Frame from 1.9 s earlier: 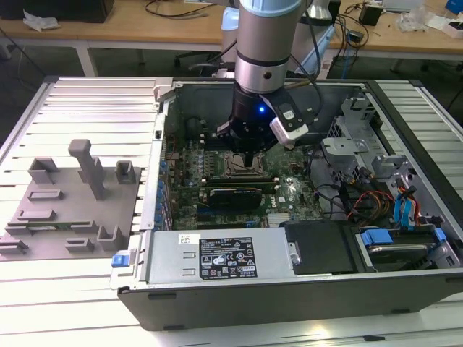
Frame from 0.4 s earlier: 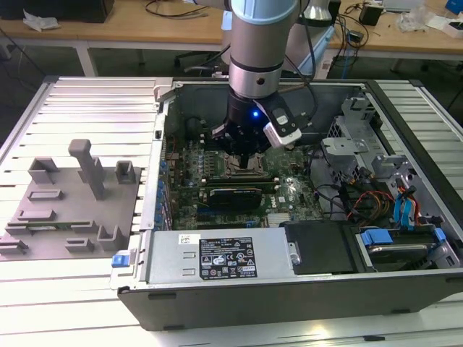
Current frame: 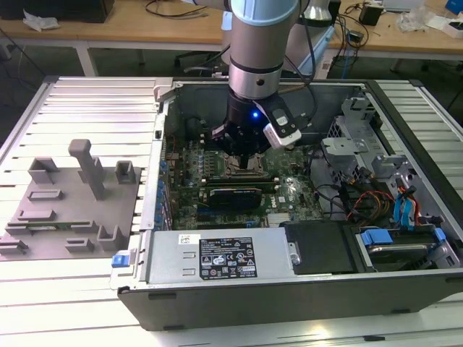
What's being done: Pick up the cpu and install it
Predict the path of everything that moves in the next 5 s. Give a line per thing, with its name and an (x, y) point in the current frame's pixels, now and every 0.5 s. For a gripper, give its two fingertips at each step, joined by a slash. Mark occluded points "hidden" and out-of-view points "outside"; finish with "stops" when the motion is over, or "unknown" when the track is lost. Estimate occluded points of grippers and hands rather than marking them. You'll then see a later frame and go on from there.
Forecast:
metal CPU socket lever: (252, 171) (252, 171) (251, 172) (250, 172) (249, 173) (247, 173) (247, 174) stops
gripper: (243, 167)/(243, 167) (242, 169)/(242, 169) (241, 168)/(241, 169) (239, 169)/(239, 169) (238, 171)/(238, 171) (234, 172)/(234, 172) (233, 174)/(233, 174) (232, 174)/(232, 174) (230, 175)/(230, 175) stops

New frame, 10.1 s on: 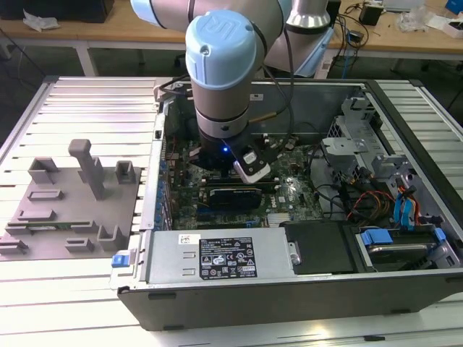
gripper: (225, 175)/(225, 175) (225, 173)/(225, 173) (225, 173)/(225, 173) (225, 173)/(225, 173) (225, 169)/(225, 169) (226, 163)/(226, 163) (226, 155)/(226, 155) (229, 160)/(228, 160) (234, 163)/(234, 163) (239, 163)/(238, 163) (240, 163)/(239, 163)

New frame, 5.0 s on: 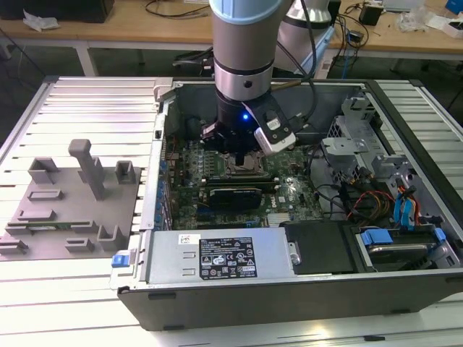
gripper: (240, 163)/(239, 163) (235, 164)/(235, 164) (236, 164)/(236, 164) (236, 167)/(236, 167) (231, 171)/(231, 171) (229, 171)/(229, 171) (227, 172)/(227, 172) stops

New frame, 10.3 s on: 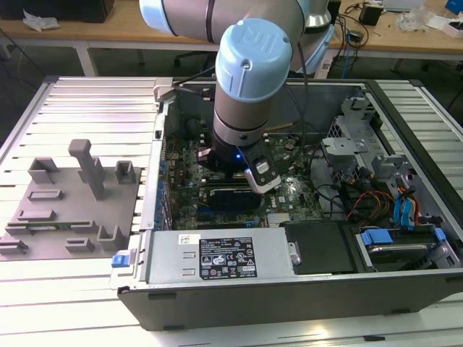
gripper: (228, 176)/(228, 176) (226, 176)/(226, 176) (226, 175)/(225, 175) (226, 175)/(225, 175) (226, 175)/(225, 175) (225, 174)/(225, 174) (224, 174)/(224, 174) (223, 174)/(223, 174) (223, 174)/(223, 174) (223, 169)/(223, 169) (224, 163)/(224, 163)

